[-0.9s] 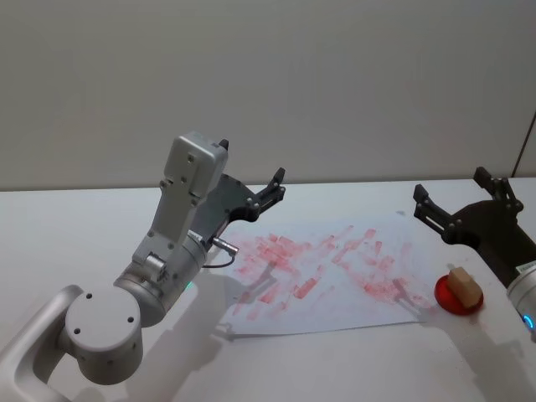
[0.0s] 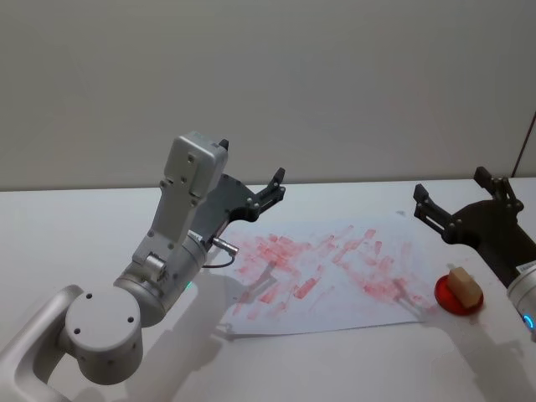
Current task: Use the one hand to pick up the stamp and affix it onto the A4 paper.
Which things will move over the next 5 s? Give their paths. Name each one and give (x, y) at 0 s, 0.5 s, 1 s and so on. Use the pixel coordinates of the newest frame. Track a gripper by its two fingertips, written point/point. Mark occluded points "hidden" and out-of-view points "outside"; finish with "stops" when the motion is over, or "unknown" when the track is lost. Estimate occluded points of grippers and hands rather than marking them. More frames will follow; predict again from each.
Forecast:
wooden stamp: (464, 287) (464, 287) (464, 287) (464, 287) (464, 287) (464, 287) (464, 287) (464, 287) (456, 270) (421, 238) (379, 245)
robot's right gripper: (418, 192)/(475, 175) (425, 196)/(482, 180) (458, 242)/(518, 232) (462, 277)/(522, 269) (455, 291)/(513, 282) (443, 291)/(497, 280) (444, 288)/(483, 279) (455, 285)/(470, 282) (454, 269)/(466, 266) (414, 233)/(425, 229) (371, 248)/(381, 244)

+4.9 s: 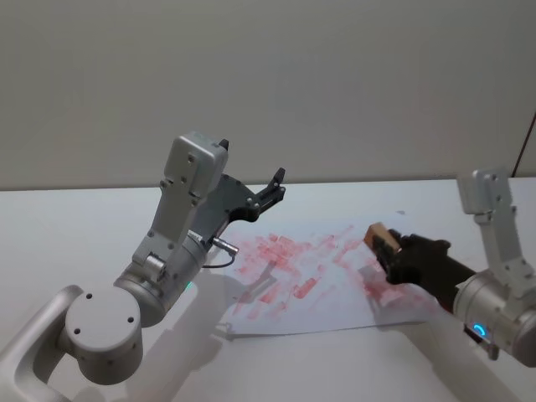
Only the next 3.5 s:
wooden stamp: (382, 240) (368, 265) (356, 283) (359, 271) (383, 241) (407, 241) (431, 261) (455, 281)
robot's right gripper: (377, 242)/(387, 238) (357, 275)/(366, 271) (352, 286)/(361, 281) (349, 272)/(358, 267) (365, 232)/(375, 227) (417, 251)/(428, 247) (454, 281)/(465, 278) (459, 288)/(471, 284)

